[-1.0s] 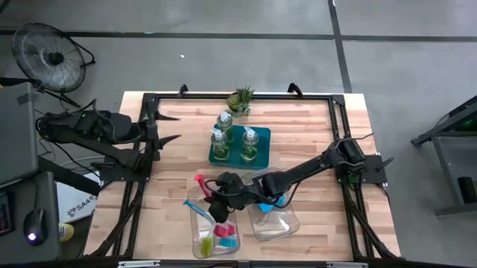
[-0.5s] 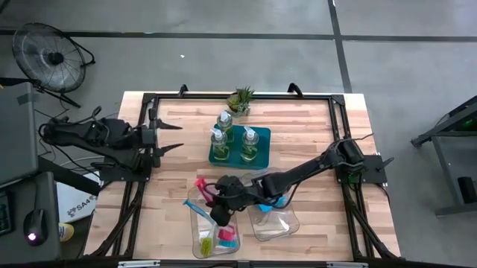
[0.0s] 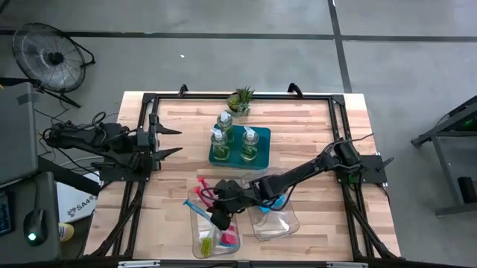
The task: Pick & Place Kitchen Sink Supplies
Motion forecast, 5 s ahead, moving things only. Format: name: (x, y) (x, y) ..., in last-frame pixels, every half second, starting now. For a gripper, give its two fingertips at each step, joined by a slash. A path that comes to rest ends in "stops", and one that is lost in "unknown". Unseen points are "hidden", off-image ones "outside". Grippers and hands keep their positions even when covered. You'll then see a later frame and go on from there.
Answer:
robot's right gripper: (208, 210)/(209, 207) (206, 214)/(207, 211) (206, 216)/(208, 212) (207, 217)/(211, 210) (207, 217)/(211, 210) (212, 210)/(216, 202) (234, 182)/(237, 172) (264, 160)/(268, 150) (284, 150)/(285, 144) (302, 141)/(302, 137) (302, 141)/(302, 141)

